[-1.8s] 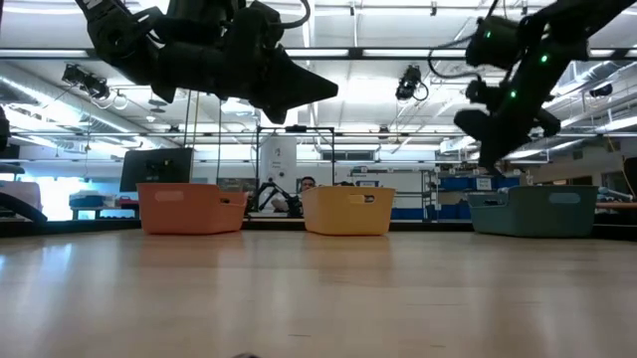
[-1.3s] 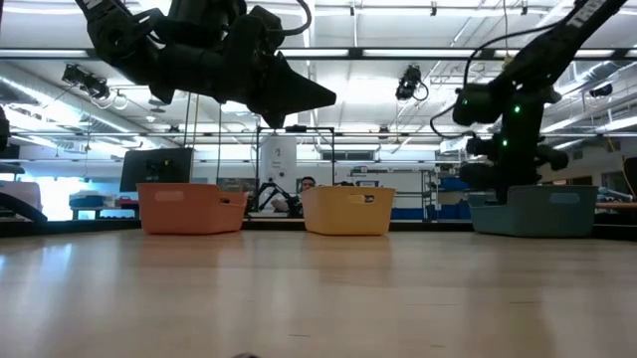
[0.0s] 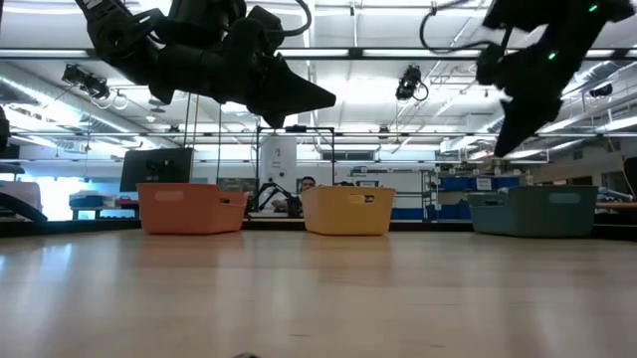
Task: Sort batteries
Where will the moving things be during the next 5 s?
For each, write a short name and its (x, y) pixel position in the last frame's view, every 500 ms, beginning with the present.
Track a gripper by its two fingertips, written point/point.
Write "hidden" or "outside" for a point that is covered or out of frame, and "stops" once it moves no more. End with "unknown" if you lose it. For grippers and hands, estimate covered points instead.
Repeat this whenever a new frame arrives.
robot's left gripper: (335, 101)/(335, 100) (334, 103)/(334, 102) (331, 113)/(331, 112) (331, 113)/(331, 113) (328, 123)/(327, 122) stops
robot's right gripper: (498, 157)/(498, 157) (610, 164)/(608, 166) outside outside outside outside outside outside outside outside outside

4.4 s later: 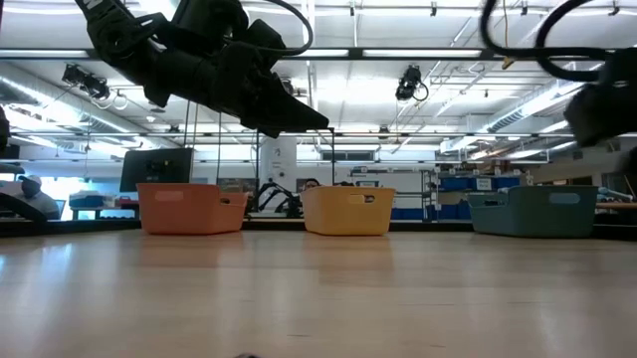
copper and black battery: hidden hidden hidden hidden hidden hidden (383, 150) (354, 149) hidden hidden hidden
robot's left gripper: (328, 124)/(327, 123) (328, 124)/(327, 124) (327, 124)/(327, 124) (327, 124)/(327, 124) (330, 119)/(330, 119) (330, 120)/(330, 120) (311, 133)/(311, 133) (295, 141)/(296, 141) (294, 147)/(294, 147) (294, 147)/(294, 147) (294, 153)/(294, 153)
robot's right gripper: outside outside outside outside outside (492, 176)/(488, 176) (377, 148)/(377, 149) (347, 170)/(348, 170) (347, 216)/(348, 215) (341, 208)/(343, 207) (399, 160)/(399, 160)

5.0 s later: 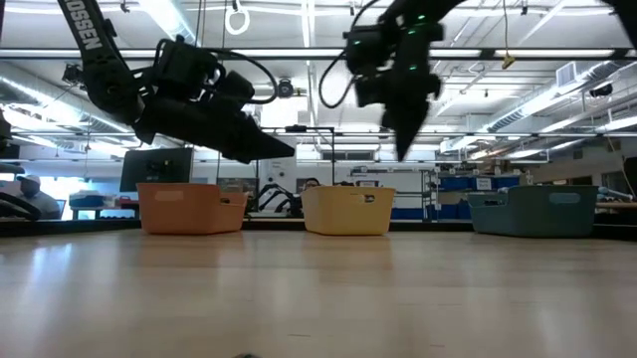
red-tipped battery: hidden hidden hidden hidden hidden hidden hidden hidden (623, 235) (501, 159) (485, 174)
robot's left gripper: (294, 153)/(294, 153) (295, 152)/(295, 152) (294, 157)/(294, 157) (293, 161)/(293, 161) (293, 161)/(293, 161) (293, 161)/(293, 161) (293, 161)/(293, 161) (291, 166)/(291, 166) stops
robot's right gripper: (399, 160)/(399, 160) (628, 158)/(623, 161) outside outside outside outside outside outside (627, 241)/(614, 239) (459, 133)/(457, 131) (494, 171)/(499, 170)

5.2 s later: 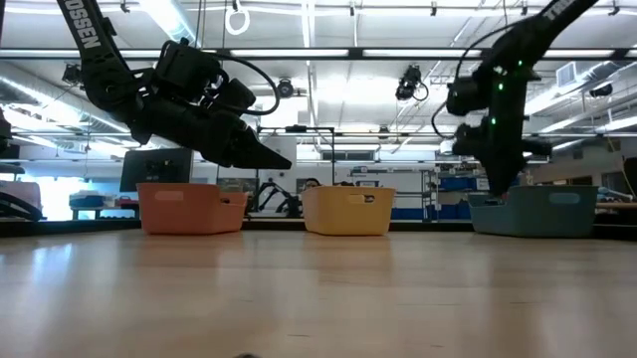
silver and black battery: (246, 356) (246, 356) (246, 356) (246, 356) (246, 356) (246, 356) (246, 356) hidden hidden hidden (165, 355)
robot's left gripper: (291, 166)/(291, 166) (291, 166)/(291, 166) (293, 157)/(293, 156) (262, 150)/(261, 150) (197, 134)/(196, 133) (74, 116)/(71, 114) outside outside stops
robot's right gripper: (496, 195)/(500, 195) (500, 226)/(506, 224) (493, 175)/(500, 175) (454, 129)/(455, 130) (431, 145)/(431, 145) (425, 90)/(423, 91) (386, 76)/(336, 123) (292, 173)/(242, 217) (262, 182)/(226, 214) (263, 323)/(235, 306) (198, 123)/(189, 146)

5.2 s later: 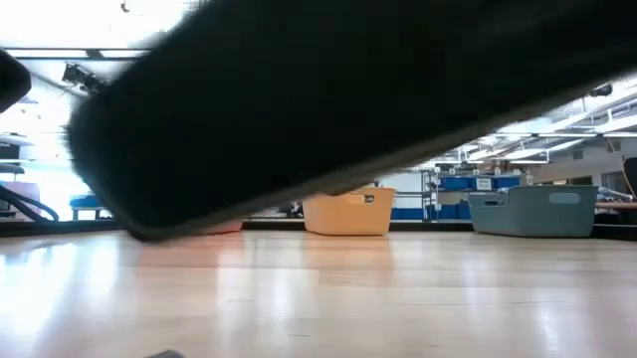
silver and black battery: (165, 355) (180, 356) (177, 356) (177, 356) (155, 355) (56, 342) (24, 333) (18, 328) (36, 338) (65, 348) (44, 334)
robot's left gripper: outside outside outside outside outside (154, 52)/(152, 50) outside outside (34, 145)/outside outside outside
robot's right gripper: (188, 137)/(185, 143) (190, 167)/(188, 172) (517, 20)/(514, 22) outside outside outside outside outside outside outside outside

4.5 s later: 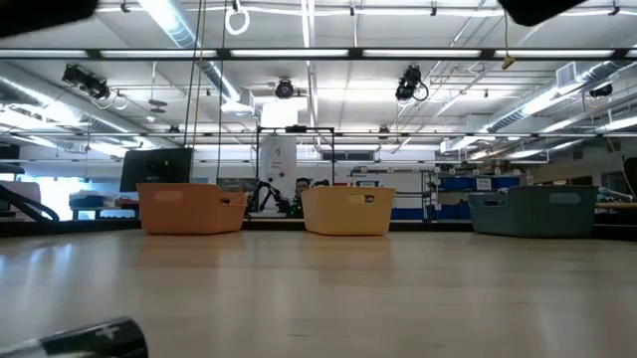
silver and black battery: (65, 348) (44, 334) (24, 321) (23, 294) (36, 270) (69, 258) (113, 251) (157, 247) (141, 248) (175, 178) (225, 139)
robot's left gripper: outside outside outside outside outside (15, 266)/(1, 265) (128, 207)/(105, 204) (170, 255)/(151, 263) (141, 264)/(130, 267) (174, 188)/(169, 189) (231, 137)/(233, 138)
robot's right gripper: outside outside outside outside outside outside outside outside outside outside (593, 236)/(591, 235)

